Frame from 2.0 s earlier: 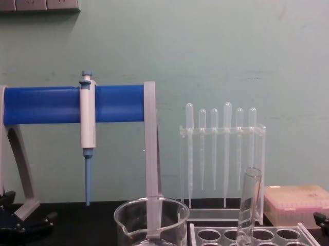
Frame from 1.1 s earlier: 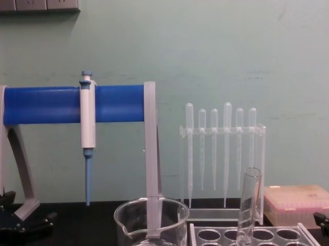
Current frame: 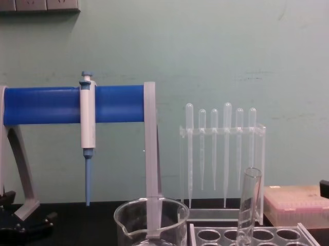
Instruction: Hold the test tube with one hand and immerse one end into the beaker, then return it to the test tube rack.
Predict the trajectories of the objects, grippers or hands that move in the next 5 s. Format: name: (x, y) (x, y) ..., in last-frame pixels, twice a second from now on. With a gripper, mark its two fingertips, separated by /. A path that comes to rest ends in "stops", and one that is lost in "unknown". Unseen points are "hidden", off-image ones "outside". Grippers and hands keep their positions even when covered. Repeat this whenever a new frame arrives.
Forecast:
robot's right gripper: (324, 188)/outside (313, 225)/outside (270, 235)/(296, 194) (244, 220)/(272, 183) (228, 213)/(258, 178) (224, 212)/(255, 177) (226, 209)/(252, 179) (234, 200)/(246, 186) (238, 197)/(245, 189) stops

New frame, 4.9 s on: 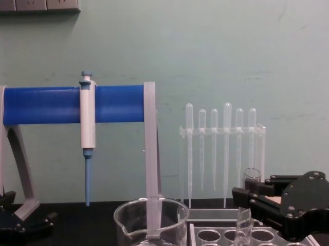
glass test tube: (244, 227) (244, 227) (247, 213) (251, 180) (260, 161) (262, 154) stops
robot's right gripper: (238, 197)/(245, 189) (238, 197)/(245, 189) (241, 185)/(248, 177) (248, 139)/(255, 133) (258, 117)/(265, 113) (260, 109)/(266, 105) stops

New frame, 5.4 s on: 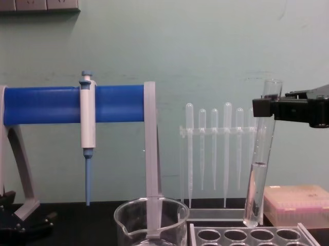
glass test tube: (262, 153) (262, 153) (262, 153) (262, 153) (262, 153) (262, 153) (254, 145) (238, 145) (209, 157) (179, 170) (168, 184)
robot's right gripper: (259, 110)/(265, 106) (259, 110)/(265, 106) (259, 110)/(265, 106) (259, 110)/(265, 106) (259, 110)/(265, 106) (259, 110)/(265, 106) (259, 110)/(265, 106) (230, 74)/(236, 71) (180, 71)/(187, 69) (164, 114)/(171, 110) (160, 153)/(168, 148)

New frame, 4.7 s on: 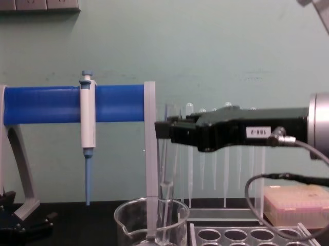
glass test tube: (168, 175) (168, 190) (168, 205) (168, 214) (169, 216) stops
robot's right gripper: (161, 131)/(169, 127) (159, 167)/(167, 162) (160, 178)/(168, 172) (160, 184)/(168, 178) (162, 188)/(170, 182) stops

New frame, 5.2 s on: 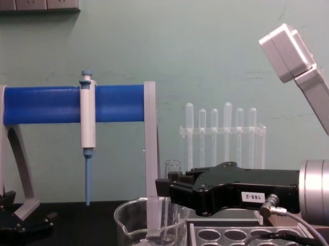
glass test tube: (170, 219) (170, 219) (170, 219) (170, 219) (170, 219) (170, 219) (170, 219) (168, 214) (162, 191) (156, 167) (161, 147)
robot's right gripper: (162, 187)/(170, 181) (162, 187)/(170, 181) (162, 187)/(170, 181) (162, 187)/(170, 181) (162, 187)/(170, 181) (162, 187)/(170, 181) (162, 187)/(170, 181) (162, 187)/(170, 181) (162, 187)/(170, 181) (154, 165)/(162, 159) (148, 90)/(156, 86)

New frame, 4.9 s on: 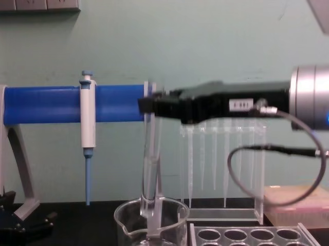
glass test tube: (152, 149) (198, 138) (245, 128) (255, 161) (257, 181) (251, 197) (249, 212) (250, 218) (250, 227) stops
robot's right gripper: (145, 106)/(153, 102) (175, 57)/(183, 54) (245, 79)/(252, 75) (259, 118)/(266, 113) (254, 137)/(261, 132) (247, 159)/(254, 154) (244, 181)/(251, 176) (245, 186)/(252, 180) (237, 188)/(255, 173) (262, 109)/(300, 96) (321, 155)/outside

